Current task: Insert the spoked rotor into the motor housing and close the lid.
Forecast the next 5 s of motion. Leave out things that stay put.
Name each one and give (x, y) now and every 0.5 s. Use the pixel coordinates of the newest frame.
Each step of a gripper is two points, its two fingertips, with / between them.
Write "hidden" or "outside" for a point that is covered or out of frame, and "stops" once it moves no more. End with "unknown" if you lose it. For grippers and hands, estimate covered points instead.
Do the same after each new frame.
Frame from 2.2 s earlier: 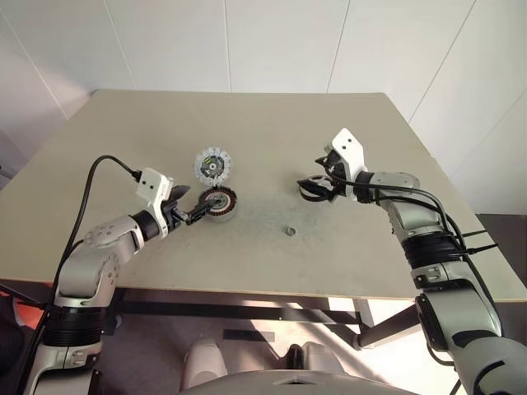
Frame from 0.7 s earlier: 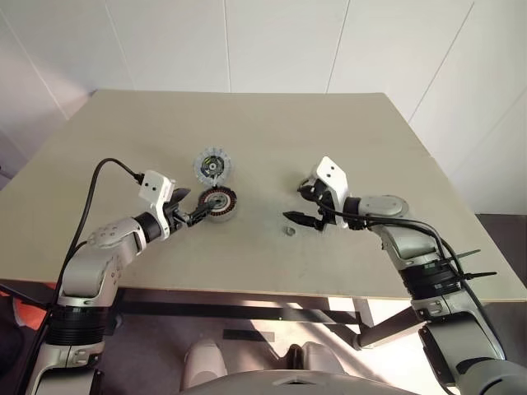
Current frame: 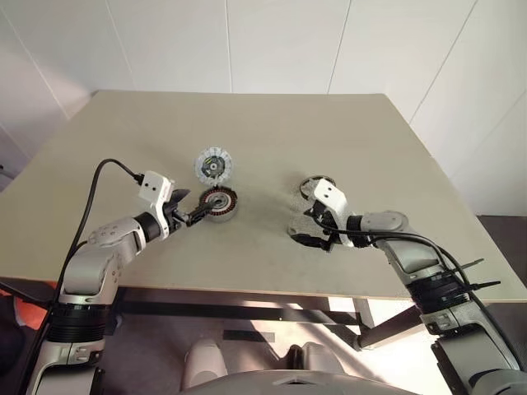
small metal ring: (290, 231) (291, 230) (292, 229) (292, 223) (298, 213) (325, 219) hidden (325, 217) hidden hidden hidden
left gripper: (190, 190)/(216, 202) (187, 191)/(212, 204) (185, 193)/(210, 206) (184, 192)/(209, 205) (184, 190)/(207, 203) (183, 192)/(207, 205) (181, 193)/(205, 205) (180, 193)/(204, 205) (179, 195)/(204, 206) (177, 197)/(202, 207) (176, 199)/(202, 208)
right gripper: (303, 213)/(290, 236) (300, 216)/(291, 235) (296, 220)/(290, 230) (293, 216)/(289, 222) (298, 208)/(294, 215) (325, 214)/(321, 221) (314, 202)/(307, 219) (270, 190)/(262, 213) (242, 191)/(236, 214) (234, 197)/(231, 221) (229, 200)/(227, 224)

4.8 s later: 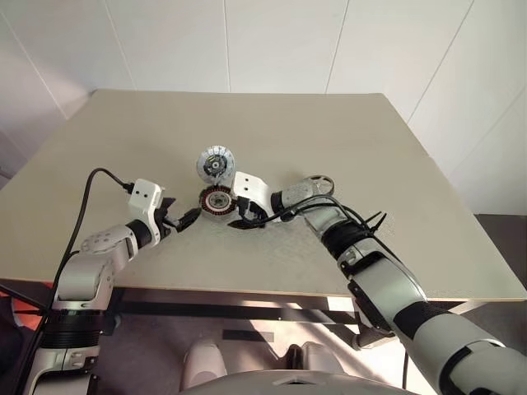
motor housing with copper windings: (218, 203) (225, 198) (234, 193) (243, 188) (253, 191) (259, 193) (259, 192) (249, 175) (278, 184) (287, 200) (274, 208)
round grey lid with circuit board: (216, 165) (234, 167) (255, 171) (276, 174) (287, 180) (293, 185) (295, 188) (287, 174) (315, 181) hidden (311, 197)
left gripper: (176, 198)/(202, 208) (176, 199)/(201, 208) (175, 200)/(201, 209) (175, 201)/(200, 209) (176, 202)/(202, 210) (179, 203)/(204, 211) (179, 203)/(204, 211) (179, 207)/(205, 215) stops
right gripper: (230, 200)/(227, 225) (231, 197)/(229, 219) (234, 191)/(233, 212) (236, 184)/(236, 204) (247, 187)/(248, 208) (253, 188)/(254, 210) (253, 188)/(254, 209) (245, 171)/(245, 193) (273, 181)/(274, 202) (282, 197)/(282, 220) (280, 203)/(278, 231)

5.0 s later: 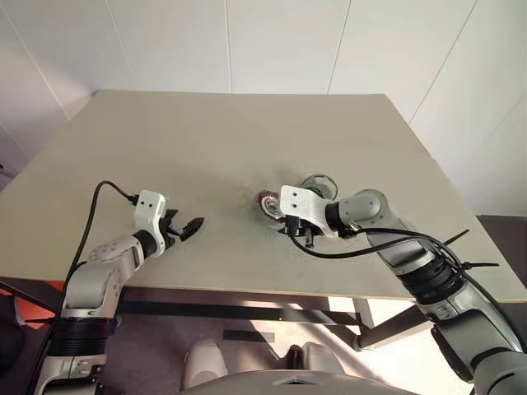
round grey lid with circuit board: (311, 197) (304, 194) (298, 190) (292, 188) (292, 188) (292, 188) (292, 188) (292, 188) (291, 188) (283, 191) hidden
right gripper: (280, 203)/(278, 231) (306, 189)/(299, 215) (331, 174)/(320, 199) (347, 176)/(330, 200) (331, 202)/(316, 223) (331, 206)/(318, 224) (329, 213)/(322, 220) (330, 207)/(325, 213) (319, 163)/(314, 168) (273, 178)/(270, 184) (255, 181)/(251, 187)

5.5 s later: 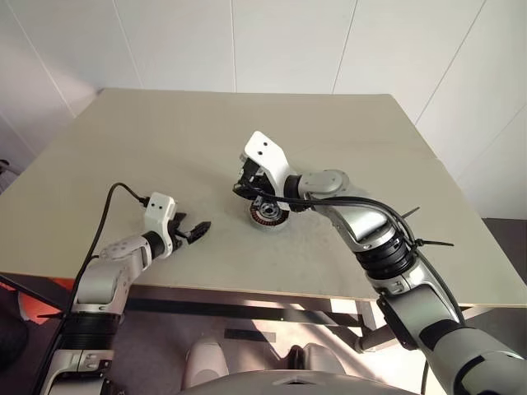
small metal ring: hidden hidden hidden hidden hidden hidden hidden hidden (271, 184) (271, 203) (271, 211)
right gripper: (236, 184)/(233, 190) (251, 188)/(248, 193) (255, 176)/(252, 182) (260, 170)/(257, 174) (274, 182)/(271, 188) (293, 204)/(289, 211) (284, 197)/(280, 203) (277, 186)/(273, 193) (270, 181)/(267, 189) (270, 198)/(267, 205) (270, 207)/(266, 213)

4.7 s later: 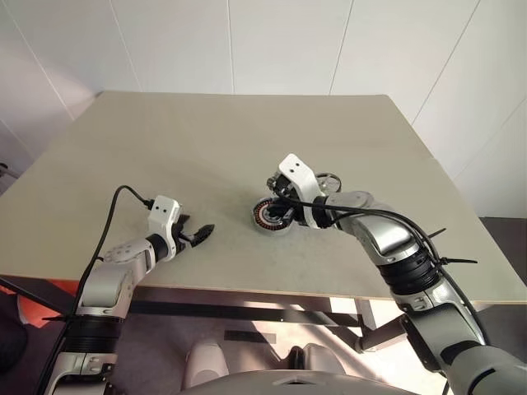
left gripper: (190, 216)/(215, 225) (190, 216)/(215, 225) (190, 216)/(214, 225) (191, 210)/(215, 219) (197, 190)/(220, 198) (197, 195)/(221, 203) (197, 197)/(220, 205) (199, 199)/(222, 207) (200, 202)/(223, 210) stops
right gripper: (270, 205)/(267, 211) (269, 207)/(266, 214) (268, 210)/(265, 217) (268, 210)/(265, 217) (269, 204)/(267, 210) (270, 207)/(267, 213) (266, 201)/(263, 207) (289, 167)/(285, 172) (337, 149)/(332, 152) (346, 165)/(344, 170) (335, 181)/(336, 187)

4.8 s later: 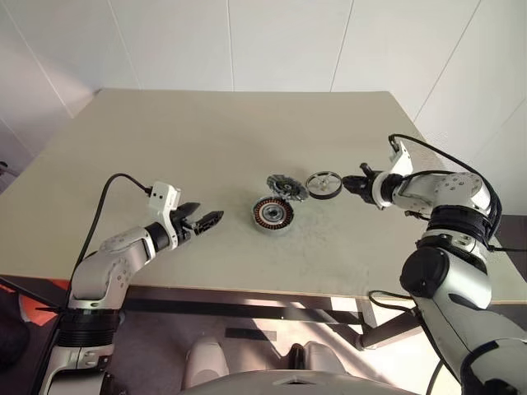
spoked rotor: (324, 186) (318, 184) (315, 181) (311, 175) (282, 134) (276, 205) (275, 209) stops
right gripper: (342, 178)/(342, 184) (326, 187)/(327, 191) (320, 187)/(322, 191) (319, 181)/(321, 185) (294, 142)/(296, 146) (286, 206)/(288, 209) (283, 210)/(285, 213) (283, 211)/(287, 215) (283, 204)/(295, 212) (281, 201)/(293, 208) (282, 205)/(288, 209)

